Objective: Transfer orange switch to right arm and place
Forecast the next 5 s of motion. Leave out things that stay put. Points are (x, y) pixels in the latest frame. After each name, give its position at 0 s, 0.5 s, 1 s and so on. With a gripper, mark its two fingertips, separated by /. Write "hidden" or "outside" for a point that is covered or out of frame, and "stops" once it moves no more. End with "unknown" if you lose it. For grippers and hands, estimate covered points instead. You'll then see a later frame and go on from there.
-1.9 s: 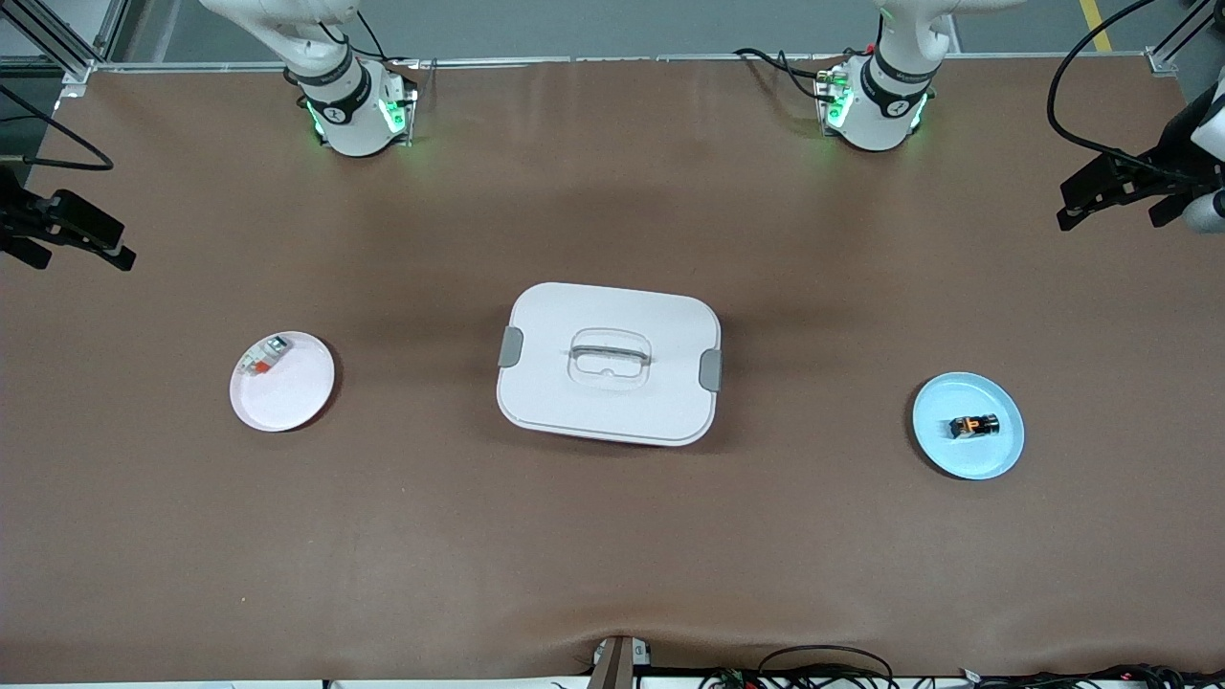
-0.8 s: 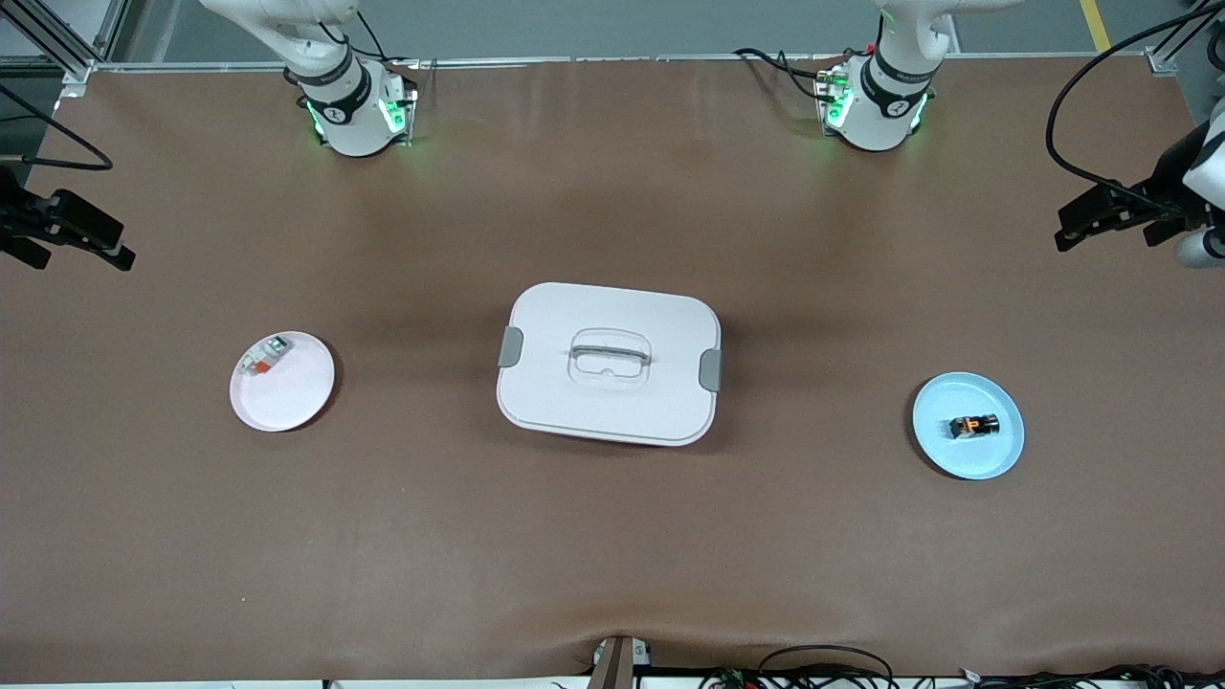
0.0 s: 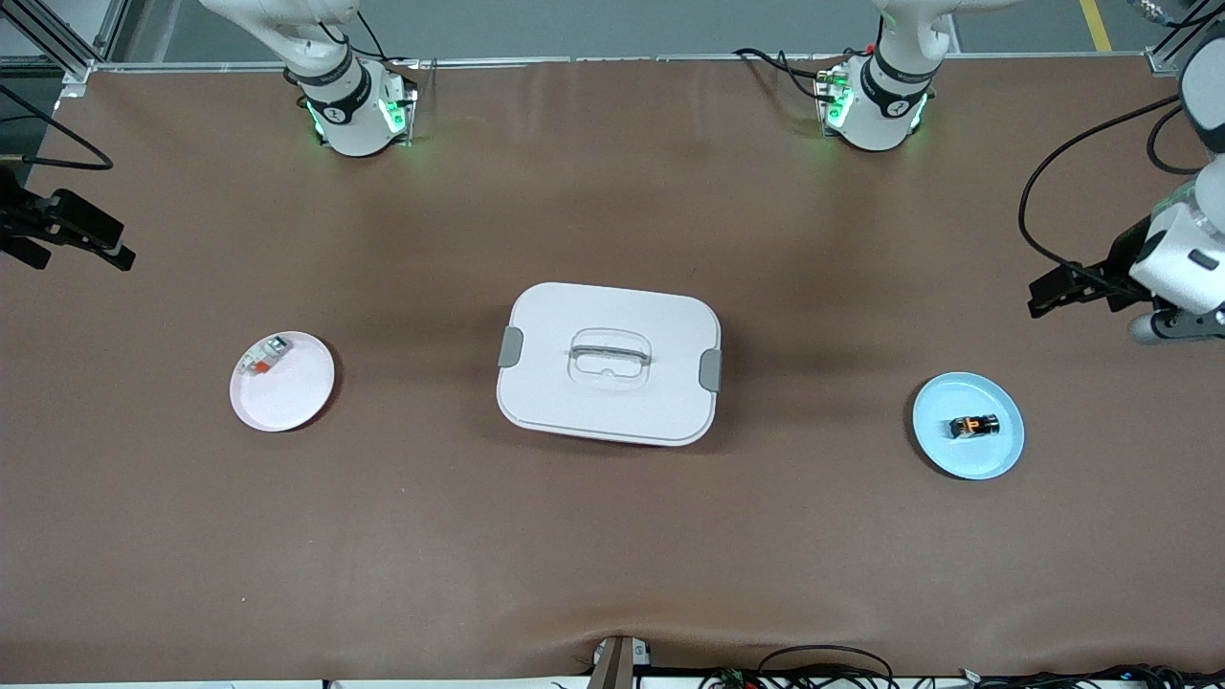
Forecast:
orange and black switch: (974, 425) (974, 425) (974, 425) (974, 425) (974, 425) (974, 425) (971, 428) (970, 408) (922, 387) (861, 368) (800, 349)
robot's left gripper: (1036, 311)/(1108, 305) (1008, 354)/(1075, 349) (974, 394)/(1035, 392) (968, 419)/(1023, 416) (957, 427)/(1010, 424) (948, 428)/(997, 425) (954, 436)/(994, 434) (960, 426)/(1006, 425) (915, 395)/(959, 387) (824, 374)/(859, 351) (767, 353)/(793, 320)
robot's right gripper: (50, 261)/(128, 263) (50, 262)/(131, 263) (48, 262)/(129, 263) (48, 262)/(129, 263) (55, 263)/(137, 263) (58, 263)/(141, 263) (57, 264)/(139, 263) (65, 265)/(147, 264) (127, 292)/(206, 284) (206, 287)/(278, 275) (332, 267)/(393, 263)

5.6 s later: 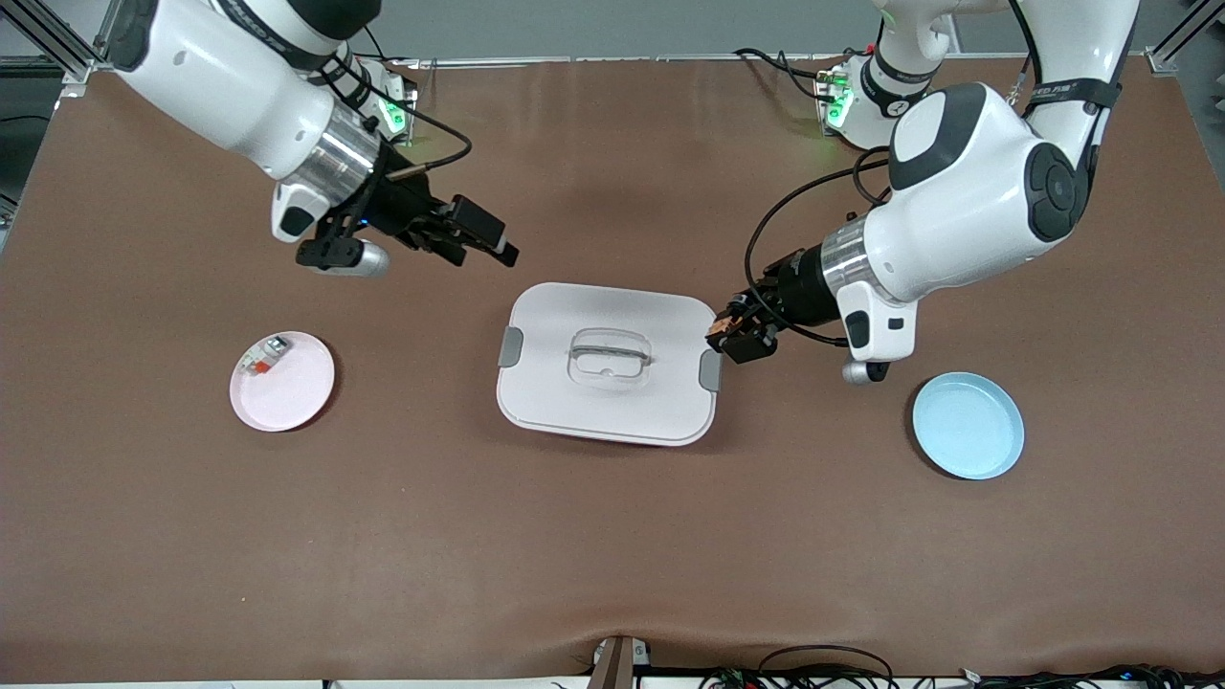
orange and black switch: (727, 327) (670, 313) (627, 302) (610, 297) (606, 297) (602, 297) (600, 297) (595, 298) (592, 297) (585, 299) (565, 301)
robot's left gripper: (712, 343)/(733, 305) (651, 327)/(667, 284) (610, 322)/(626, 279) (599, 318)/(616, 275) (592, 318)/(609, 276) (590, 320)/(607, 278) (590, 320)/(607, 278) (585, 316)/(602, 274) (583, 315)/(601, 274) (594, 330)/(616, 275) (680, 369)/(703, 316)
robot's right gripper: (467, 260)/(515, 260) (522, 255)/(568, 254) (547, 262)/(594, 262) (560, 281)/(608, 283) (574, 290)/(622, 293) (587, 282)/(636, 285) (583, 290)/(632, 294) (597, 293)/(630, 295) (605, 294)/(628, 295) (606, 296)/(623, 297) (593, 293)/(597, 294)

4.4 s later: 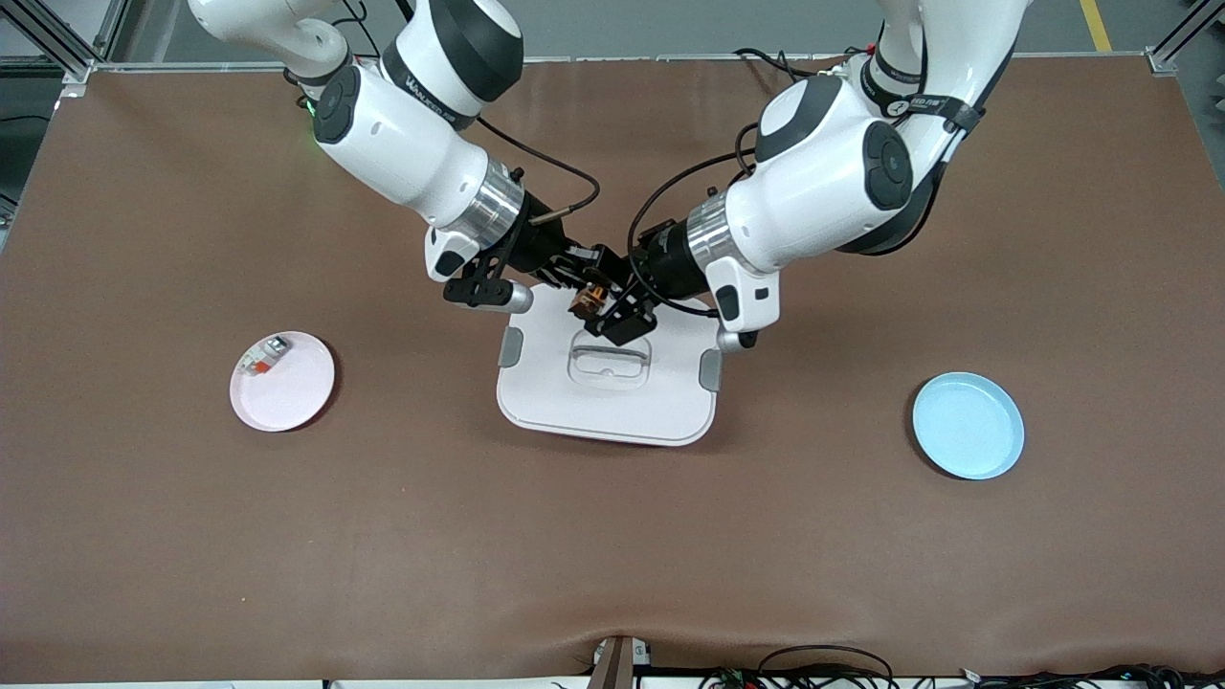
orange and black switch: (588, 299) (567, 301) (545, 306) (521, 316) (487, 329) (439, 329) (382, 321) (309, 313) (236, 319) (211, 342) (234, 366)
robot's left gripper: (590, 326)/(612, 274) (665, 361)/(688, 308) (794, 399)/(833, 354) (925, 367)/(983, 332) (994, 306)/(1069, 280) (1061, 242)/(1146, 227) (1073, 225)/(1158, 217) (1075, 216)/(1160, 209) (1059, 217)/(1143, 211) (1035, 218)/(1117, 211) (1033, 218)/(1116, 212)
robot's right gripper: (605, 296)/(624, 297) (596, 293)/(600, 293) (581, 293)/(585, 294) (551, 306)/(555, 306) (500, 321)/(505, 319) (451, 322)/(455, 320) (384, 322)/(388, 319) (306, 313)/(310, 310) (227, 324)/(231, 320) (199, 353)/(203, 349) (226, 377)/(229, 373)

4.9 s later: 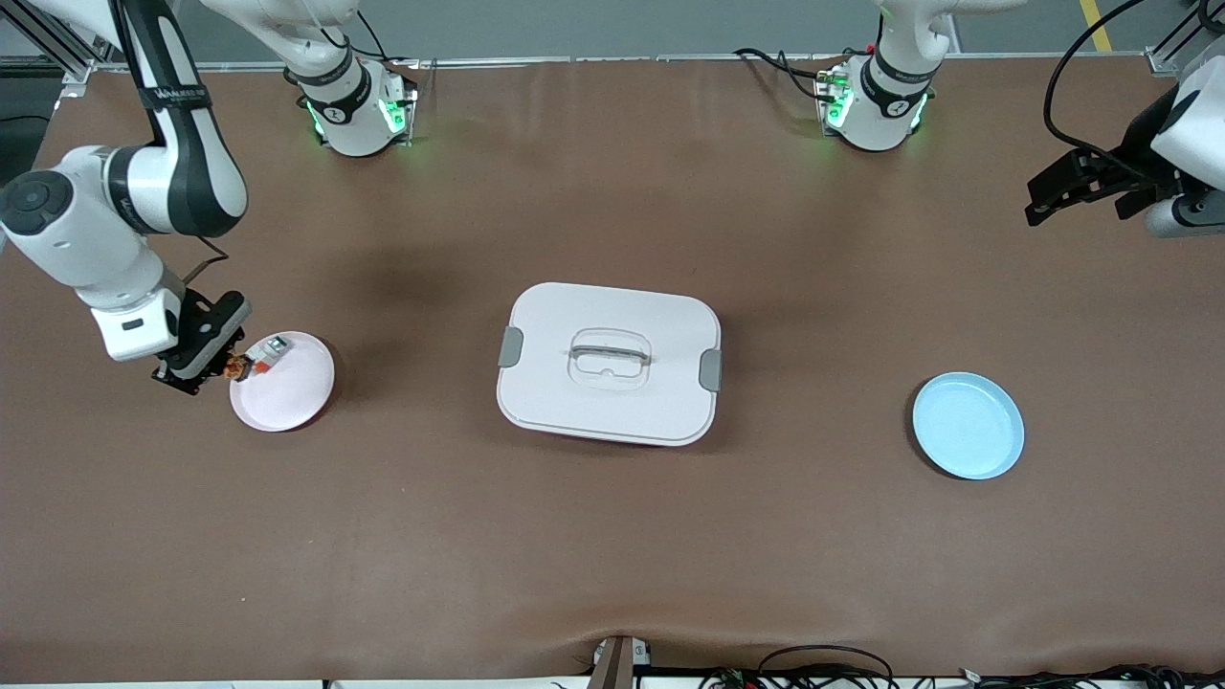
orange and black switch: (230, 366) (264, 371) (274, 374) (283, 377) (293, 379) stops
robot's left gripper: (1033, 218)/(1116, 212) (1035, 219)/(1118, 212) (1034, 222)/(1116, 215) (1034, 225)/(1116, 218) (1036, 226)/(1118, 219) (1039, 225)/(1121, 218) (1056, 226)/(1138, 217) stops
robot's right gripper: (222, 375)/(225, 372) (254, 383)/(256, 379) (254, 386)/(256, 382) (274, 389)/(276, 386) (283, 389)/(286, 382) (273, 403)/(289, 368) (255, 404)/(281, 361) (234, 387)/(281, 355) (221, 369)/(277, 359) (161, 363)/(230, 356) (104, 343)/(182, 337)

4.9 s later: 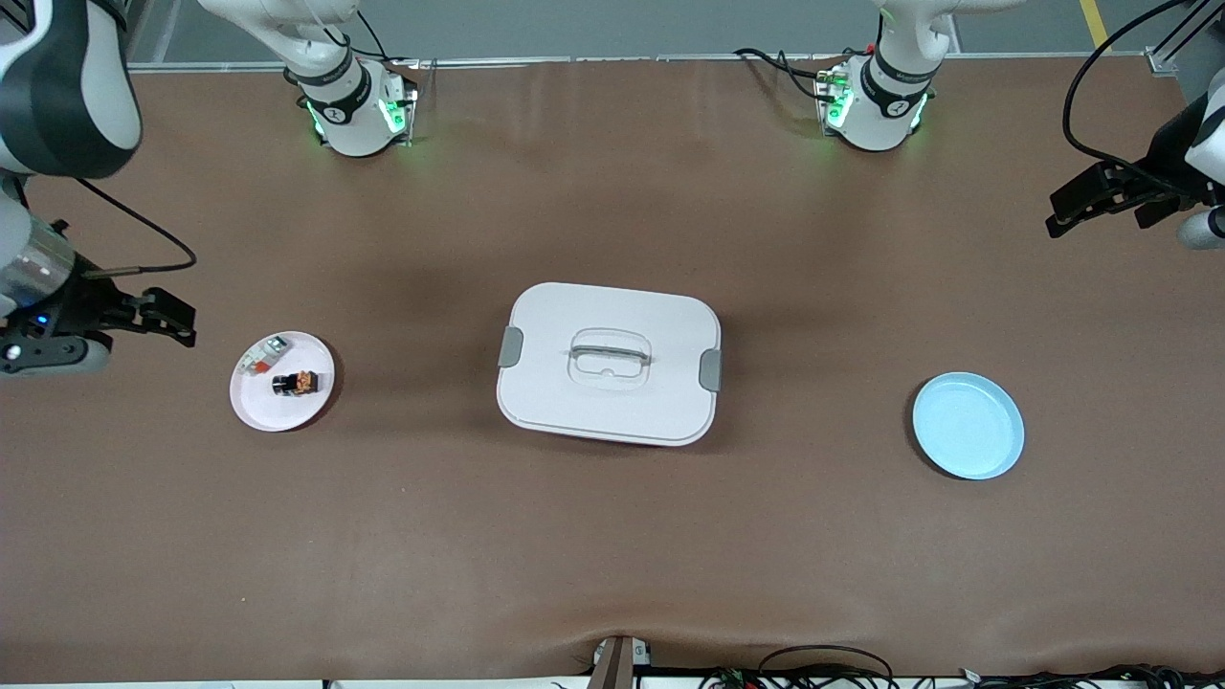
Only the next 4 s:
robot's left gripper: (1054, 230)/(1136, 221) (1054, 231)/(1136, 222) (1055, 230)/(1137, 223) (1056, 229)/(1139, 223) (1068, 230)/(1154, 223) (1070, 229)/(1157, 224) (1081, 227)/(1170, 222) (1073, 222)/(1162, 218) (1048, 204)/(1131, 203)
robot's right gripper: (111, 346)/(188, 340) (74, 308)/(158, 303) (56, 288)/(142, 284) (62, 281)/(145, 279) (47, 279)/(131, 279) stops

